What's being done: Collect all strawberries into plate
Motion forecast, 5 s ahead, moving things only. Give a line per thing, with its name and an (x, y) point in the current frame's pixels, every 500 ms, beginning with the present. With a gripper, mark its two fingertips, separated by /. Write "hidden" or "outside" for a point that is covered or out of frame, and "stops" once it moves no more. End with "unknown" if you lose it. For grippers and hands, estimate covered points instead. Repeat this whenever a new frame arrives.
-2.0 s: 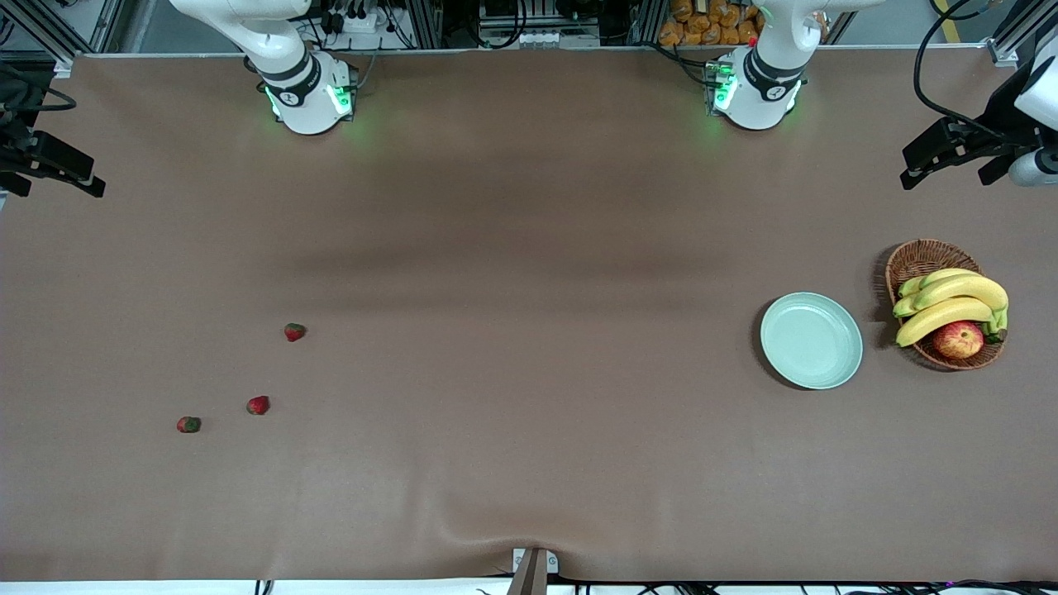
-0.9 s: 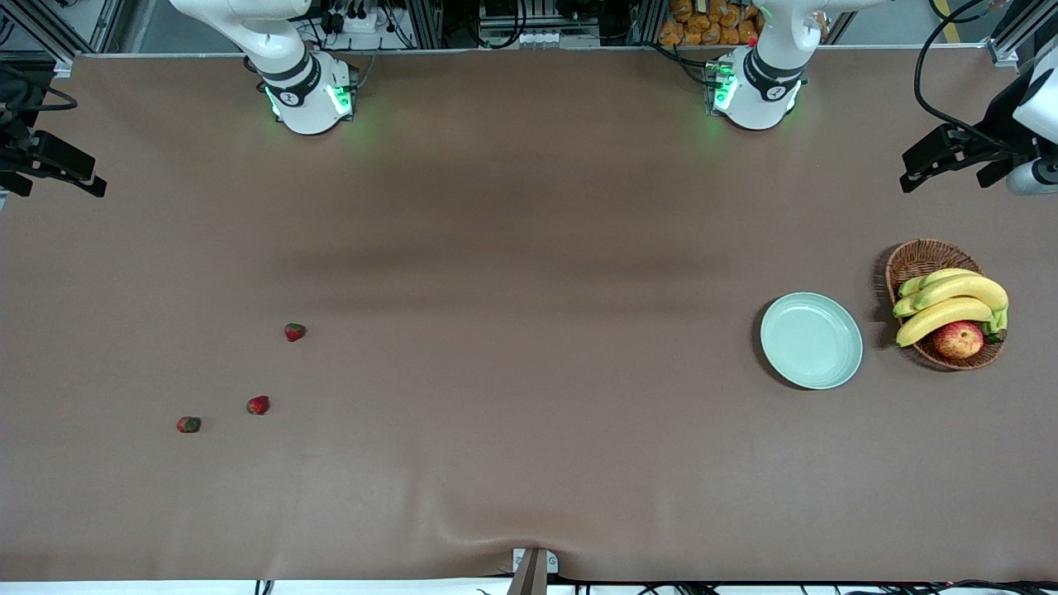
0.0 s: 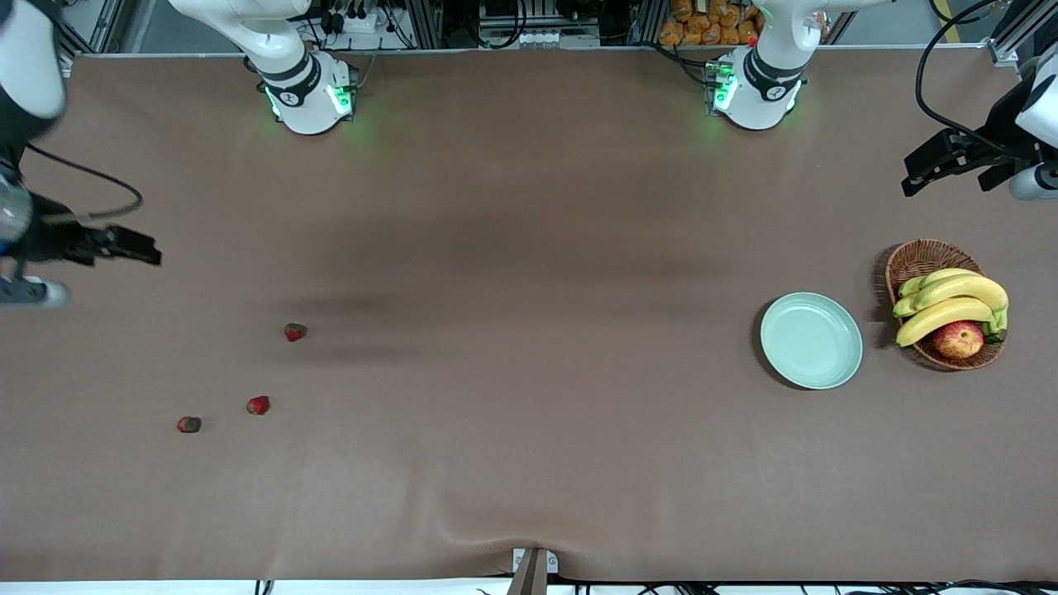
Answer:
red strawberry: (258, 405) (258, 405) (258, 405) (258, 405) (258, 405) (258, 405) (258, 405) (258, 405) (258, 405) hidden (372, 354)
robot's right gripper: (96, 259)/(157, 258) (152, 317)/(209, 314) (190, 356)/(241, 354) (204, 358)/(246, 361) (222, 383)/(264, 394) (230, 390)/(268, 409) (229, 394)/(265, 413) (235, 395)/(268, 412) (250, 400)/(263, 406) (257, 395)/(271, 400) (293, 372)/(309, 375)

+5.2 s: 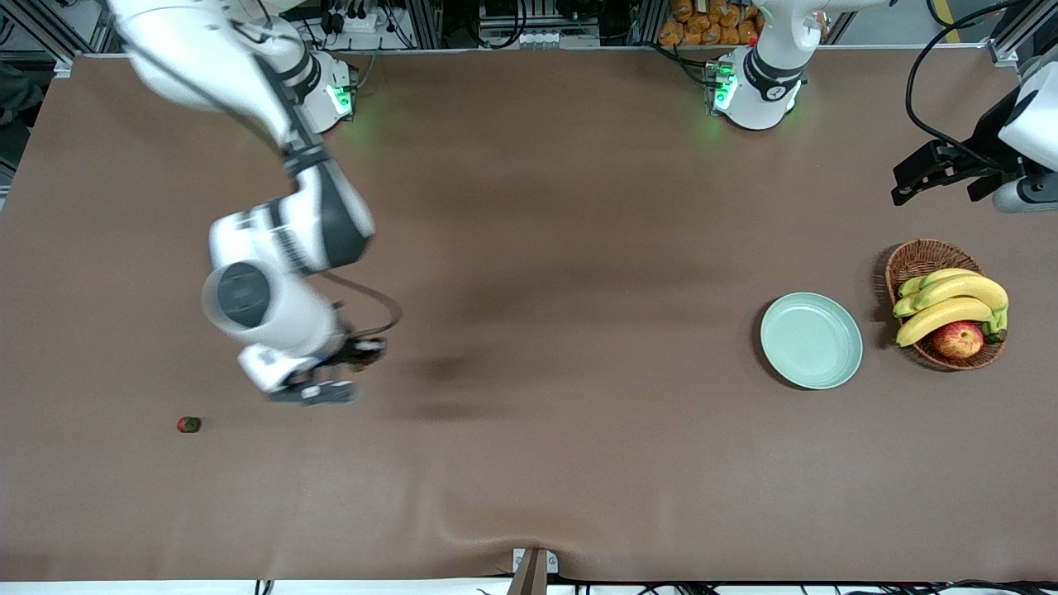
red strawberry: (372, 354) hidden hidden hidden (582, 321) (582, 321) (582, 321) (582, 321) hidden hidden hidden
robot's left gripper: (897, 201)/(967, 196) (897, 201)/(967, 196) (898, 201)/(968, 196) (900, 201)/(970, 196) (905, 201)/(976, 195) (899, 202)/(970, 197) (864, 204)/(932, 197) (731, 238)/(793, 230) (604, 260)/(658, 262) (575, 277)/(623, 285) (565, 296)/(606, 303)
robot's right gripper: (352, 358)/(369, 358) (500, 335)/(516, 333) (567, 316)/(581, 316) (569, 318)/(592, 318) (537, 335)/(580, 339) (437, 352)/(482, 365) (332, 351)/(378, 361) (257, 345)/(303, 351) (248, 333)/(290, 340) (271, 322)/(311, 330) (271, 322)/(311, 329)

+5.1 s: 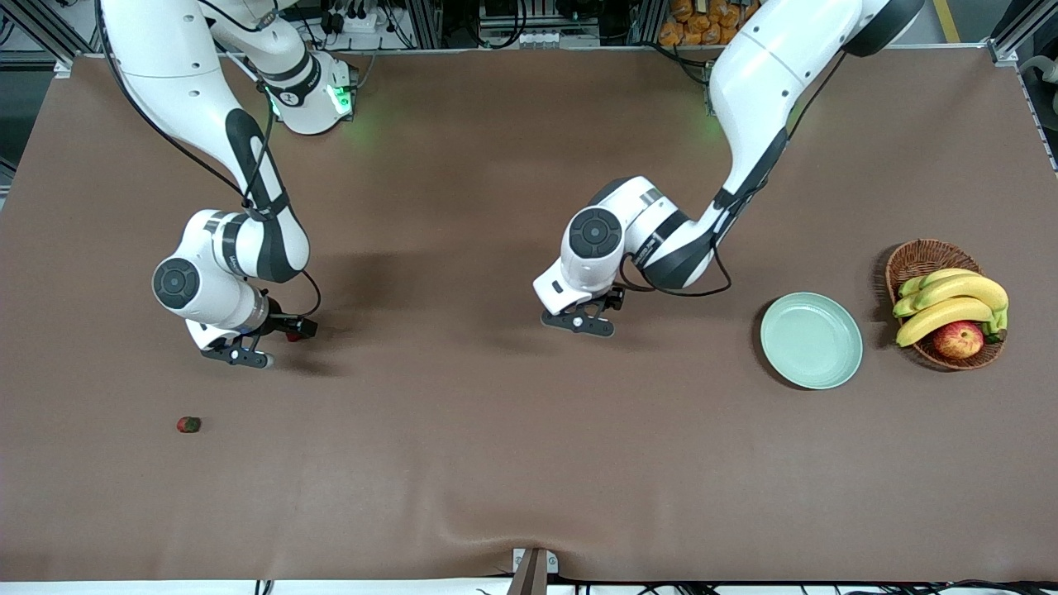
red strawberry: hidden hidden hidden hidden hidden hidden (807, 352) (788, 347) hidden (777, 344) (777, 344)
red strawberry: (294, 332) (294, 332) (292, 343) (310, 357) (389, 355) (475, 360) (541, 368) (577, 365) (602, 362) (612, 370) hidden
robot's left gripper: (561, 299)/(600, 307) (562, 305)/(595, 311) (566, 313)/(596, 318) (576, 320)/(590, 322) (620, 327)/(636, 329) (753, 330)/(771, 332) (811, 340)/(828, 342) (807, 346)/(853, 351) (748, 343)/(798, 351) (685, 338)/(733, 340) (620, 365)/(665, 366)
robot's right gripper: (271, 324)/(309, 331) (286, 329)/(300, 332) (284, 339)/(298, 341) (298, 360)/(314, 359) (382, 353)/(397, 349) (465, 363)/(479, 358) (533, 373)/(548, 368) (580, 366)/(594, 363) (586, 361)/(608, 355) (550, 391)/(593, 382) (459, 426)/(504, 421)

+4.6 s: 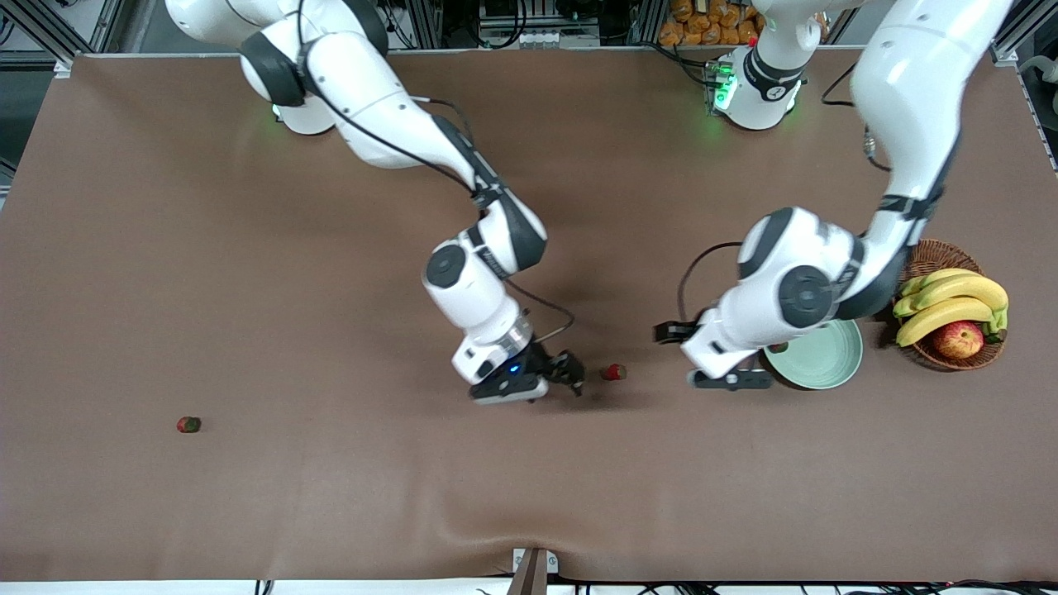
robot's left gripper: (665, 341)/(712, 341) (616, 375)/(661, 376) (576, 380)/(619, 389) (597, 392)/(640, 403) (603, 379)/(639, 387) (602, 376)/(636, 384) (606, 376)/(628, 381) (619, 375)/(634, 379) (708, 367)/(725, 373) (786, 346)/(802, 352) (797, 344)/(830, 355)
robot's right gripper: (536, 399)/(579, 392) (438, 429)/(482, 424) (344, 413)/(389, 412) (237, 387)/(281, 389) (165, 385)/(210, 382) (157, 418)/(205, 412) (158, 429)/(204, 424) (161, 434)/(207, 429) (164, 433)/(209, 428) (168, 430)/(212, 425) (173, 427)/(214, 423)

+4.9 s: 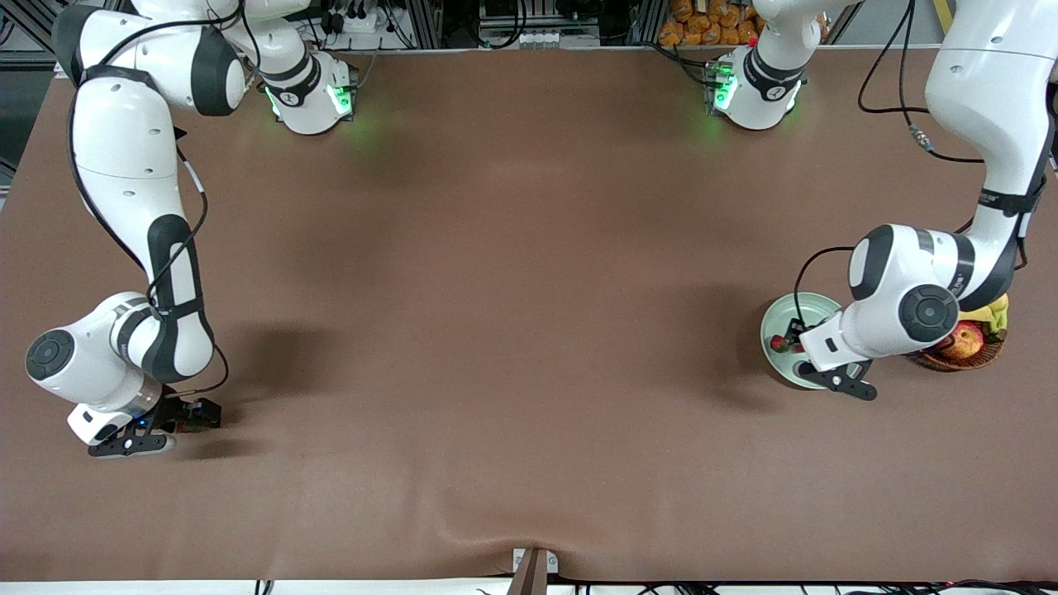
strawberry with dark green top: (188, 425) (188, 425) (191, 427) (238, 426) (299, 421) hidden hidden hidden (536, 307) hidden hidden
robot's left gripper: (794, 343)/(820, 352) (820, 344)/(875, 361) (804, 342)/(863, 363) (769, 333)/(828, 345) (738, 326)/(796, 329) (736, 323)/(794, 324) (732, 322)/(788, 322) (714, 318)/(768, 320) (660, 317)/(711, 316) (573, 313)/(620, 306) (525, 316)/(569, 308)
robot's right gripper: (172, 428)/(214, 423) (184, 428)/(206, 425) (186, 430)/(204, 427) (214, 438)/(232, 432) (370, 416)/(386, 407) (491, 372)/(507, 365) (538, 330)/(554, 324) (527, 327)/(563, 315) (458, 358)/(503, 351) (357, 368)/(406, 364) (290, 361)/(341, 361)

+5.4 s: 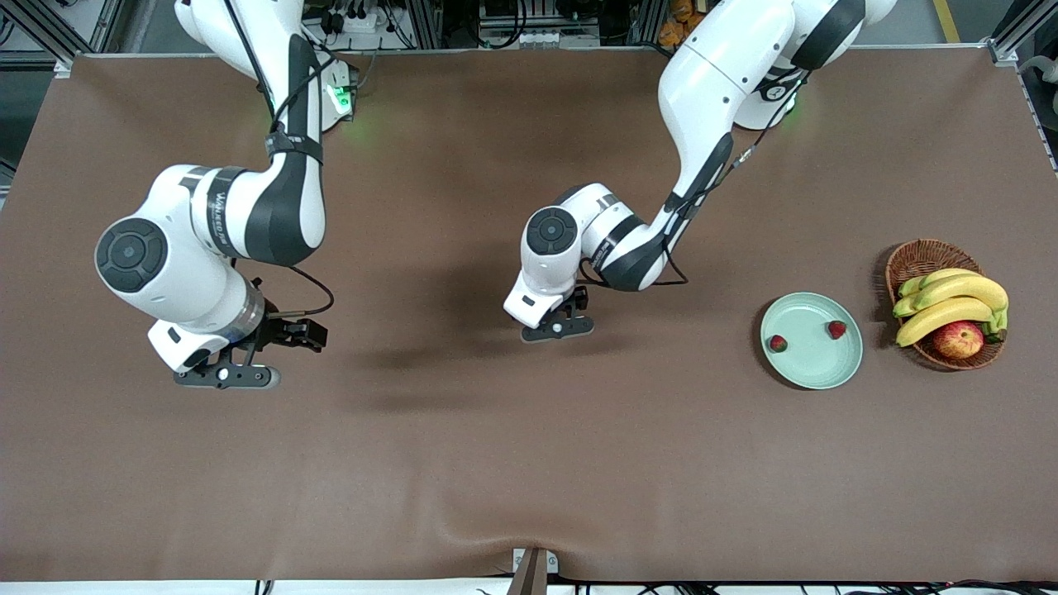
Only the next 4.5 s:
robot's left gripper: (528, 320)/(565, 314) (526, 316)/(559, 311) (524, 315)/(552, 311) (522, 311)/(544, 308) (525, 310)/(539, 308) (544, 334)/(558, 331) (635, 344)/(652, 341) (753, 350)/(770, 350) (812, 354)/(828, 357) (806, 360)/(854, 369)
robot's right gripper: (264, 346)/(317, 347) (245, 338)/(300, 338) (189, 328)/(245, 325) (137, 299)/(196, 294) (92, 265)/(154, 260) (81, 234)/(144, 231) (70, 216)/(134, 216) (68, 213)/(132, 214) (64, 212)/(127, 214) (59, 214)/(122, 214)

